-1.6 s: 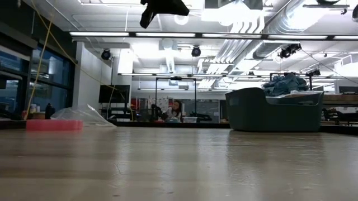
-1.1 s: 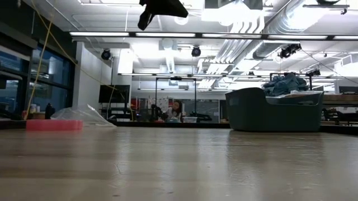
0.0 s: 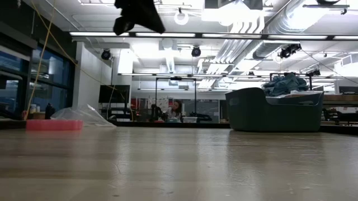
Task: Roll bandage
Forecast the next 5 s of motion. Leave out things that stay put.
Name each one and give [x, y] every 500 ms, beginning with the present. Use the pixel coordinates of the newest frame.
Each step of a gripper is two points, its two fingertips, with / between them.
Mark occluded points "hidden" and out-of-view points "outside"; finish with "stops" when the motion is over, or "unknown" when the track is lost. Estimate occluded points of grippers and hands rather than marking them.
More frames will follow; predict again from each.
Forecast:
rolled green cloth: hidden hidden [356, 61] [339, 63] [312, 68] [292, 77] [270, 86] [267, 107] [284, 128] [287, 132] [286, 132]
clear plastic bag: [82, 117] [82, 117] [82, 117] [82, 118] [90, 110] [123, 64] [147, 24] [138, 19] [155, 6] hidden hidden
robot's left gripper: [164, 32]/[164, 32] [137, 44]/[137, 44] [121, 58]/[125, 57] [90, 100]/[101, 102] [88, 115]/[97, 120] [119, 96]/[119, 96] outside outside outside outside outside
robot's right gripper: outside outside outside [357, 86]/[354, 88] [326, 85]/[325, 86] [338, 84]/[336, 86] [266, 92]/[267, 96] [258, 82]/[260, 95] [255, 64]/[254, 80] outside outside

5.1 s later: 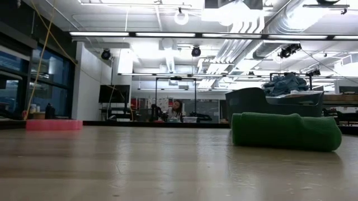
clear plastic bag: hidden hidden [137, 29] [61, 97] [42, 118] [43, 118] [52, 119] [57, 119] [56, 119] [55, 120] [69, 117]
robot's left gripper: outside outside outside outside [86, 55]/[85, 48] [39, 112]/[26, 112] [29, 119]/[25, 119] [69, 120]/[81, 118] [51, 100]/[62, 100] [20, 125]/[40, 124] [30, 130]/[34, 129]
robot's right gripper: outside outside outside [220, 5]/[220, 5] [221, 5]/[221, 5] [221, 7]/[221, 7] [222, 8]/[222, 8] [225, 15]/[225, 15] [232, 21]/[232, 21] stops

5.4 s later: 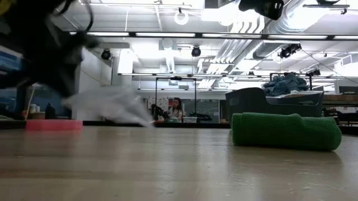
clear plastic bag: [111, 106] [158, 47] [203, 10] [215, 7] [215, 7] [218, 6] [218, 6] [208, 11] [194, 16] [181, 21] [168, 25]
robot's left gripper: [75, 104]/[75, 104] [131, 8]/[131, 8] [171, 18]/[171, 18] [186, 4]/[186, 4] [185, 5]/[185, 5] [187, 3]/[187, 3] outside outside outside outside outside
robot's right gripper: [241, 11]/[241, 11] outside outside outside outside outside outside outside outside [219, 6]/[219, 6] [195, 0]/[195, 0]

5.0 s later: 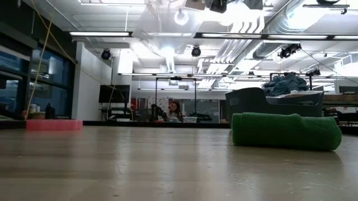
clear plastic bag: [168, 25] [171, 26] [173, 27] [174, 27] [175, 28] [169, 30] [204, 36] [224, 43] [226, 45] [233, 38] [235, 37]
robot's left gripper: outside outside outside outside outside outside outside [267, 70]/[270, 67] [263, 111]/[266, 113] [262, 132]/[269, 137] [271, 118]/[277, 122]
robot's right gripper: [195, 0]/[195, 0] [198, 2]/[198, 2] [197, 2]/[197, 2] [195, 7]/[195, 7] [193, 10]/[193, 10] [194, 10]/[194, 10] [229, 27]/[229, 27] [242, 12]/[242, 12] stops

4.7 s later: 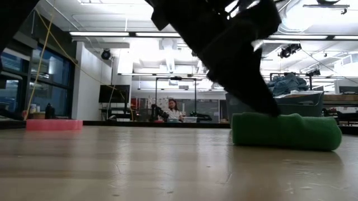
rolled green cloth: [286, 132] [286, 132] [274, 82] hidden hidden hidden hidden [147, 17] [148, 20] [149, 22] [151, 16]
clear plastic bag: [235, 37] [235, 37] [234, 36] [221, 32] [188, 27] [176, 34] [171, 45] [167, 54] [169, 48] [180, 36] [178, 26]
robot's left gripper: [270, 113]/[277, 116] [273, 124]/[280, 129] [280, 122]/[282, 122] outside outside outside outside [146, 21]/[147, 20] [149, 20]/[150, 19] [150, 26]/[152, 25] [157, 17]/[158, 16]
robot's right gripper: [241, 10]/[241, 10] [241, 10]/[241, 10] [241, 11]/[241, 11] [242, 13]/[242, 13] outside [192, 27]/[192, 27] [187, 41]/[187, 41] [183, 37]/[183, 37] [179, 33]/[179, 33] [178, 26]/[178, 26] [162, 12]/[162, 12]

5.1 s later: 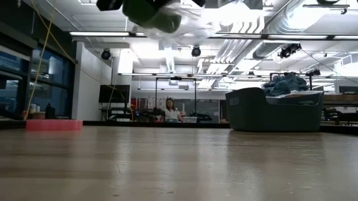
clear plastic bag: [178, 23] [173, 13] [162, 10] [151, 14] hidden hidden hidden hidden hidden hidden hidden
robot's left gripper: [153, 16]/[155, 13] outside outside outside outside outside outside outside outside outside outside
robot's right gripper: [157, 7]/[157, 7] outside outside outside outside outside outside outside outside outside outside

